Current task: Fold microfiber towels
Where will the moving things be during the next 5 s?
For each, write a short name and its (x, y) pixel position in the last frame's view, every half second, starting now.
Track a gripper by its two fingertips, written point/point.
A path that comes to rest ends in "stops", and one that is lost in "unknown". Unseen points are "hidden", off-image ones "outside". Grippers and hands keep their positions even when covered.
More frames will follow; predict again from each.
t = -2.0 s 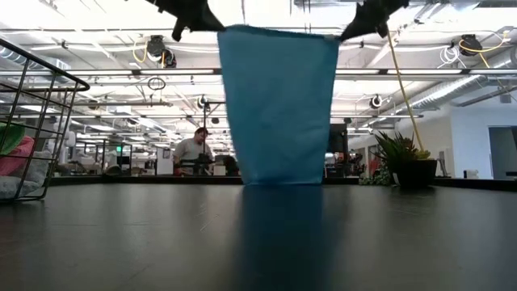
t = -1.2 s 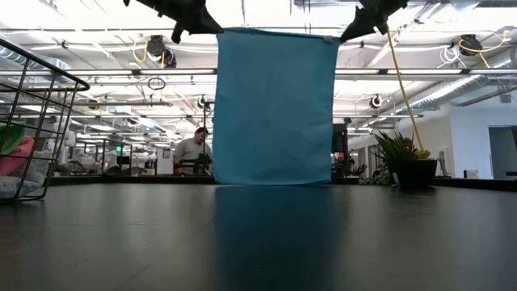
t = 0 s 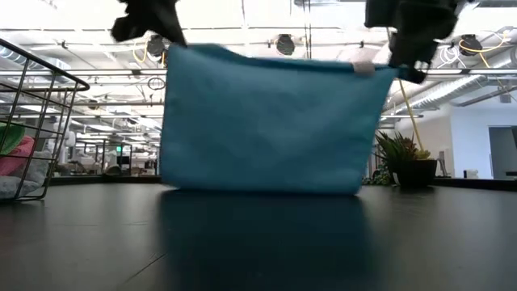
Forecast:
blue microfiber towel: (272, 124) (291, 152) (295, 159) (300, 167) (280, 165) (274, 168) (278, 179) (277, 184) (277, 184) (277, 185) (297, 187)
robot's left gripper: (187, 47)/(187, 47) (185, 101)/(185, 101) (182, 105)/(182, 105) (209, 126)/(209, 126) (187, 126)/(187, 126) (190, 133)/(190, 133) (186, 141)/(190, 141) (188, 144)/(200, 143) (208, 153)/(213, 152) (207, 185)/(207, 185) (206, 182)/(206, 182)
robot's right gripper: (387, 67)/(387, 67) (445, 83)/(445, 83) outside (419, 127)/(419, 127) (363, 120)/(363, 120) (348, 132)/(348, 132) (338, 141)/(338, 142) (336, 134)/(337, 136) (362, 136)/(361, 136) (365, 172)/(365, 172) (394, 204)/(394, 204)

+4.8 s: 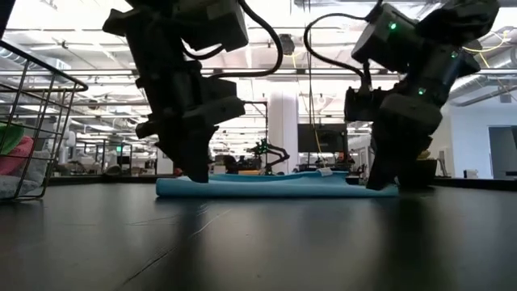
blue microfiber towel: (278, 185) (325, 189) (337, 189) (344, 188) (344, 188) (344, 188) (344, 188) (344, 188) (344, 188) (347, 188) (323, 187)
robot's left gripper: (204, 185)/(204, 185) (204, 183)/(205, 183) (239, 161)/(240, 161) (252, 164)/(252, 164) (237, 172)/(237, 172) (241, 171)/(241, 171) (250, 166)/(250, 166) stops
robot's right gripper: (372, 197)/(372, 197) (451, 212)/(451, 212) (371, 82)/(371, 82) (342, 40)/(342, 40) (356, 134)/(356, 134) (376, 194)/(376, 194) (343, 160)/(343, 160) (356, 135)/(356, 135) (405, 150)/(405, 150) (451, 201)/(451, 201) (394, 184)/(394, 184)

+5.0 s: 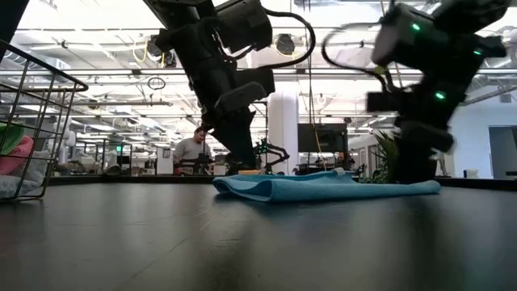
blue microfiber towel: (323, 187) (323, 187) (324, 188) (388, 199) (409, 195) stops
robot's left gripper: (253, 165)/(253, 165) (218, 94)/(219, 94) (193, 64)/(193, 63) stops
robot's right gripper: (394, 184)/(394, 184) (322, 148)/(322, 148) (299, 194)/(299, 194) (447, 232)/(447, 232) (421, 160)/(421, 160) (423, 185)/(423, 185) (401, 191)/(401, 191) (360, 173)/(360, 173) (404, 196)/(404, 196) (360, 174)/(360, 174) (397, 177)/(397, 177)

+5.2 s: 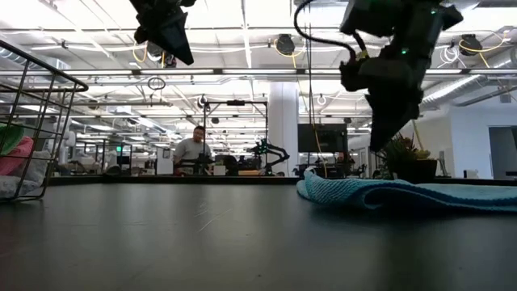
blue microfiber towel: (406, 194) (399, 193) (393, 193) (389, 192) (389, 192) (386, 192) (382, 192) stops
robot's left gripper: (193, 64)/(193, 64) (192, 65)/(193, 64) (192, 65)/(193, 64) (192, 65)/(193, 65) (203, 74)/(204, 73) (205, 72)/(206, 72) (206, 75)/(207, 74) (243, 99)/(243, 99) (258, 134)/(259, 134) (261, 132)/(261, 132) (257, 134)/(264, 130)
robot's right gripper: (379, 154)/(379, 154) (395, 184)/(395, 184) (361, 190)/(361, 190) (359, 143)/(359, 143) (416, 158)/(416, 158) (441, 208)/(441, 208) (404, 187)/(404, 187) (371, 134)/(371, 134) (346, 136)/(346, 136) (330, 91)/(330, 91) (352, 134)/(353, 135)

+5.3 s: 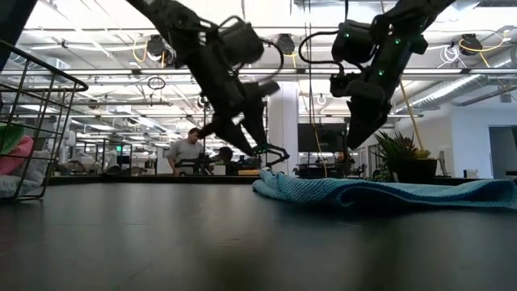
blue microfiber towel: (380, 192) (380, 192) (380, 192) (380, 192) (380, 192) (380, 192) (380, 192) (380, 192) (378, 190) (376, 188) (371, 183)
robot's left gripper: (255, 154)/(267, 148) (260, 175)/(272, 168) (259, 176)/(272, 169) (245, 182)/(258, 175) (250, 180)/(263, 173) (248, 187)/(262, 180) (253, 185)/(267, 178) (258, 183)/(271, 176) (263, 179)/(269, 177) (265, 179)/(265, 179) (271, 159)/(271, 159)
robot's right gripper: (347, 146)/(351, 149) (340, 151)/(345, 154) (342, 165)/(347, 168) (345, 167)/(350, 170) (346, 180)/(353, 183) (339, 176)/(345, 180) (337, 186)/(344, 190) (332, 184)/(340, 188) (335, 186)/(338, 188) (334, 178)/(335, 178) (342, 160)/(342, 160)

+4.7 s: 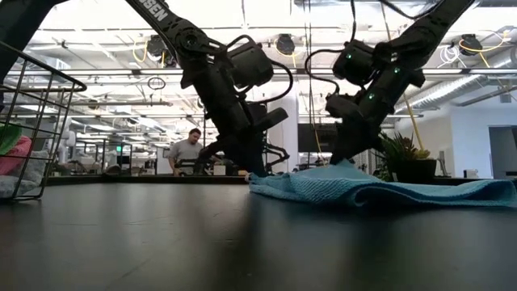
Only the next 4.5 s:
blue microfiber towel: (375, 188) (368, 180) (359, 170) (354, 158) (365, 151) (389, 153) (395, 163) (401, 174) (406, 188) (406, 188)
robot's left gripper: (263, 178)/(264, 178) (270, 148)/(270, 148) (275, 125)/(275, 125) (273, 107)/(273, 107) (277, 88)/(277, 88) (305, 105)/(305, 105) (306, 107)/(306, 107) (295, 159)/(305, 149) (313, 147)/(330, 125) (321, 143)/(336, 126)
robot's right gripper: (332, 165)/(332, 165) (344, 152)/(344, 152) (359, 135)/(359, 135) (375, 114)/(375, 114) (419, 96)/(419, 96) (476, 97)/(476, 97) outside outside outside (481, 139)/(468, 152)

